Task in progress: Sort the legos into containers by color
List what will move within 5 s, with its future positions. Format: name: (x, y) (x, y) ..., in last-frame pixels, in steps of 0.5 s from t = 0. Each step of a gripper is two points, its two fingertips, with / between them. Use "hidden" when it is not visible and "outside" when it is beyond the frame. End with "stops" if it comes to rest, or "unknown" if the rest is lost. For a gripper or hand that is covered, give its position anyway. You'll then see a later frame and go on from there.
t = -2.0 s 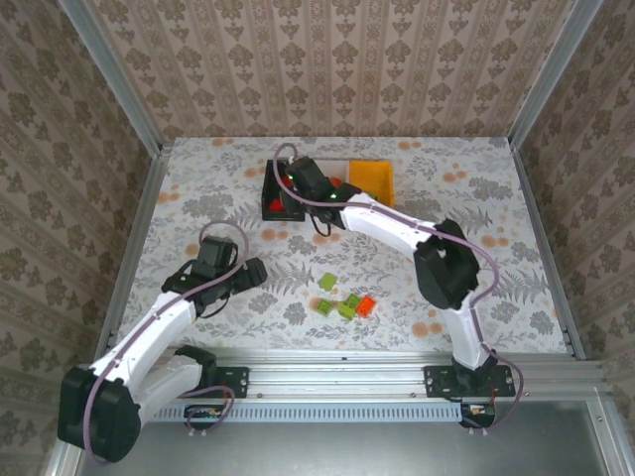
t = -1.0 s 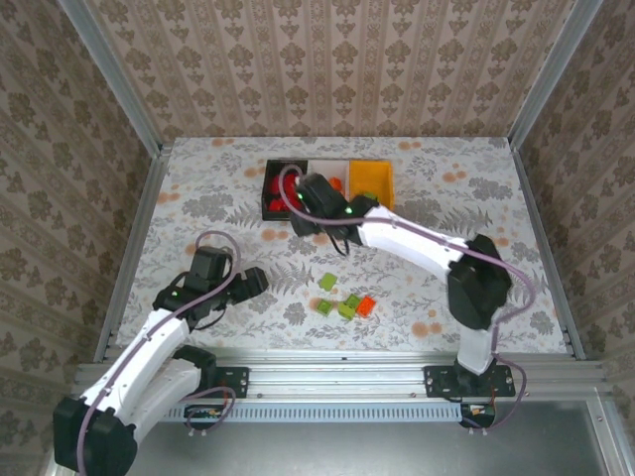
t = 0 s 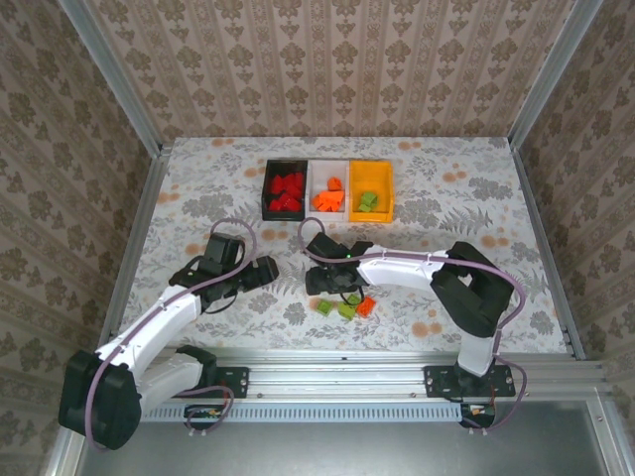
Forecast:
robot's left gripper: (244, 281)/(272, 270) (243, 281)/(271, 270) (244, 281)/(273, 270) (283, 283)/(312, 284) (291, 284)/(321, 288) (233, 275)/(261, 260) (237, 279)/(263, 262) (237, 279)/(263, 261) (247, 277)/(273, 261) (275, 277)/(303, 266) (278, 266)/(306, 255)
robot's right gripper: (314, 286)/(337, 284) (311, 282)/(328, 279) (321, 266)/(330, 264) (364, 187)/(372, 187) (361, 187)/(376, 186) (321, 286)/(340, 273) (314, 312)/(328, 292) (320, 311)/(328, 299) (334, 248)/(343, 242) (362, 188)/(371, 186) (357, 184)/(374, 180)

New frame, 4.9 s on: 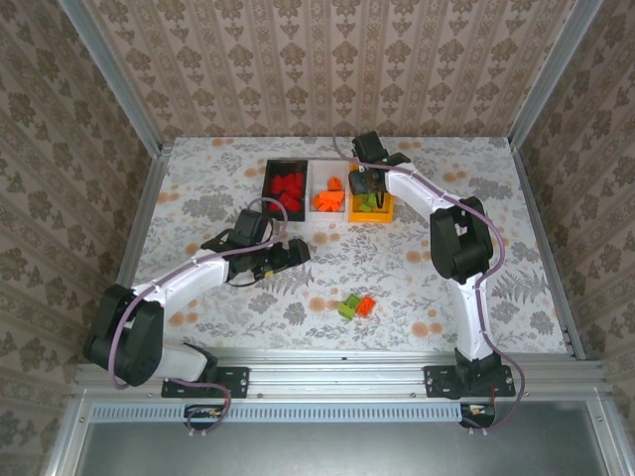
green lego brick: (346, 310) (346, 310) hidden hidden hidden hidden hidden hidden hidden (364, 201) (364, 201)
robot's left gripper: (278, 268)/(306, 257) (270, 262)/(299, 251) (243, 279)/(270, 264) (244, 281)/(270, 265) (244, 281)/(270, 265) (245, 280)/(271, 265) (273, 287)/(301, 276) (275, 280)/(303, 269) (260, 272)/(288, 259) (255, 277)/(282, 263) (256, 277)/(282, 262)
robot's right gripper: (358, 185)/(373, 181) (356, 184)/(375, 179) (331, 297)/(345, 283) (336, 315)/(347, 303) (339, 315)/(346, 308) (331, 292)/(336, 286) (360, 181)/(367, 179) (362, 190)/(378, 187) (338, 269)/(359, 254) (343, 300)/(361, 282) (349, 297)/(360, 287)

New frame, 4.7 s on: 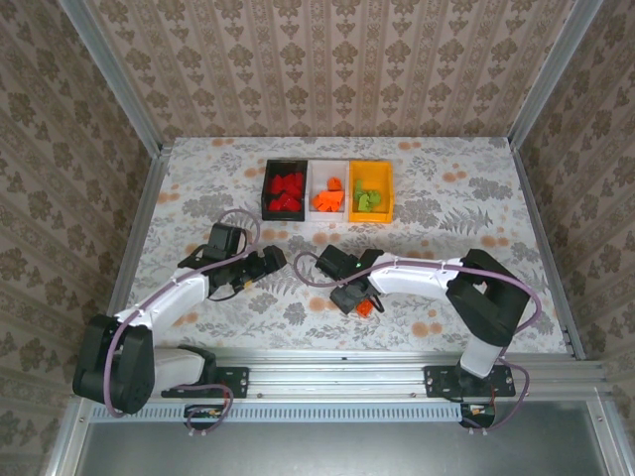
robot's left gripper: (256, 277)/(282, 262) (256, 277)/(282, 262) (265, 278)/(292, 266) (325, 276)/(355, 283) (354, 282)/(377, 296) (358, 299)/(377, 314) (358, 302)/(367, 310) (347, 261)/(355, 266) (331, 171)/(340, 173) (325, 183)/(346, 188) (288, 173)/(324, 185)
robot's right gripper: (345, 300)/(360, 285) (349, 294)/(358, 287) (355, 214)/(365, 210) (360, 190)/(378, 186) (380, 189)/(403, 188) (392, 213)/(416, 214) (407, 211)/(431, 215) (440, 216)/(464, 228) (438, 222)/(462, 235) (431, 225)/(455, 237) (415, 218)/(449, 228)

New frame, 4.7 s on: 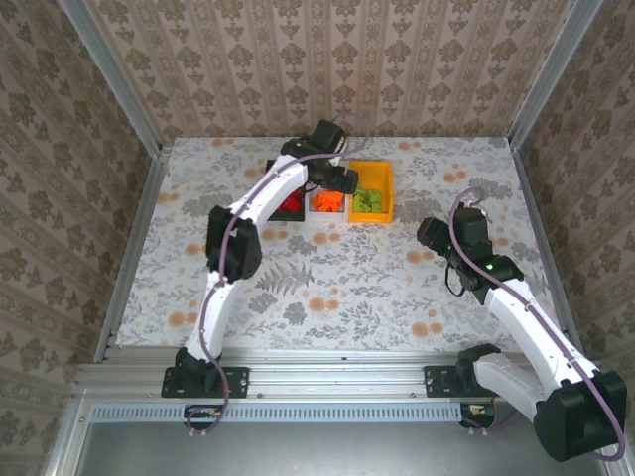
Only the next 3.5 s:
robot's left gripper: (321, 179)/(349, 186) (250, 193)/(290, 203) (188, 242)/(225, 237) (186, 230)/(220, 227) (193, 222)/(227, 222) stops
robot's right gripper: (428, 226)/(452, 238) (414, 210)/(446, 221) (401, 213)/(433, 221) (404, 221)/(439, 221) (401, 239)/(435, 228) (425, 227)/(460, 225) (427, 217)/(462, 218) (427, 217)/(462, 218)

